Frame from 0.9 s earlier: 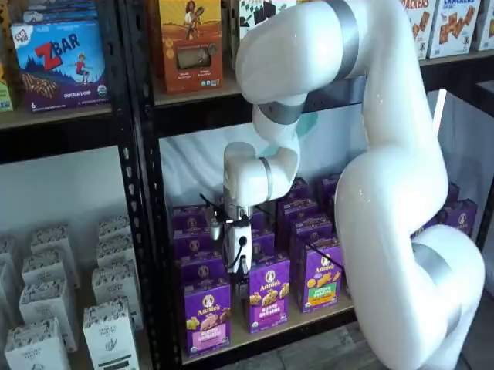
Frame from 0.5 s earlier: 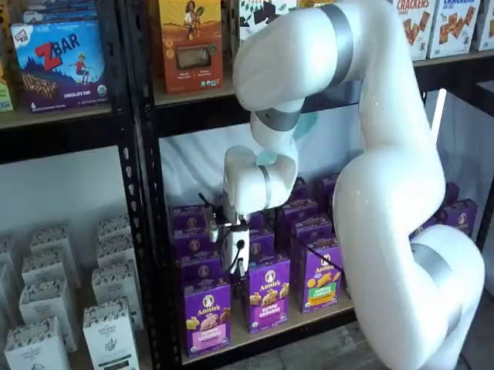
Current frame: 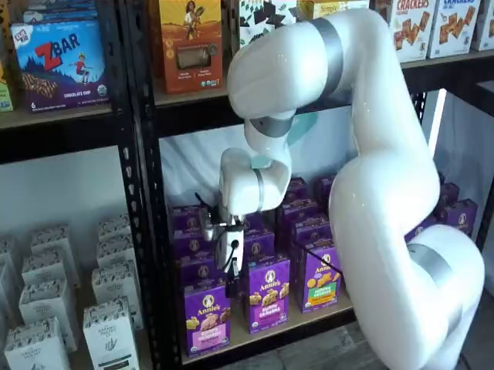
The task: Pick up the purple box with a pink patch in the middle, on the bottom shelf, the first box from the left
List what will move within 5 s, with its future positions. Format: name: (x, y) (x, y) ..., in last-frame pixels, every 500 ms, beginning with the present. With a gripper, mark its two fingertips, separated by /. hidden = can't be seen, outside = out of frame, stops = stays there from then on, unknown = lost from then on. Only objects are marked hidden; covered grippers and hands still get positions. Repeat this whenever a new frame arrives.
purple box with pink patch: (207, 318) (207, 318) (207, 318) (207, 318) (207, 318) (207, 318) (208, 320) (208, 321) (208, 322) (212, 323) (216, 325)
white gripper with black fingers: (232, 298)/(225, 281) (228, 295)/(220, 278) (225, 298)/(217, 281) (223, 306)/(215, 289) (221, 314)/(213, 297) (219, 316)/(212, 299) (218, 316)/(213, 304) (217, 314)/(214, 307) (216, 313)/(214, 307) (221, 314)/(218, 308) (226, 316)/(223, 310)

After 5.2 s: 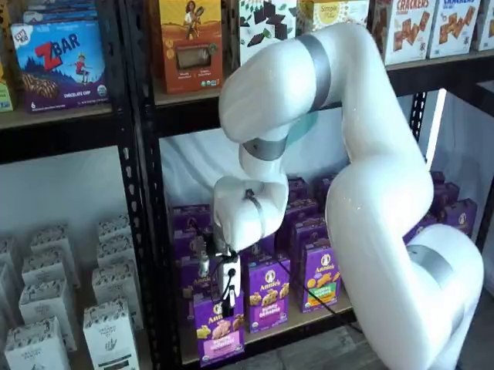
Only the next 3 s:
purple box with pink patch: (218, 326) (223, 327) (229, 325) (239, 318) (247, 302) (254, 286) (259, 276)
white gripper with black fingers: (228, 317)/(225, 311) (233, 315)/(230, 309) (238, 312)/(235, 306) (249, 305)/(245, 299) (257, 287)/(253, 281) (265, 269)/(261, 263) (269, 258)/(266, 253)

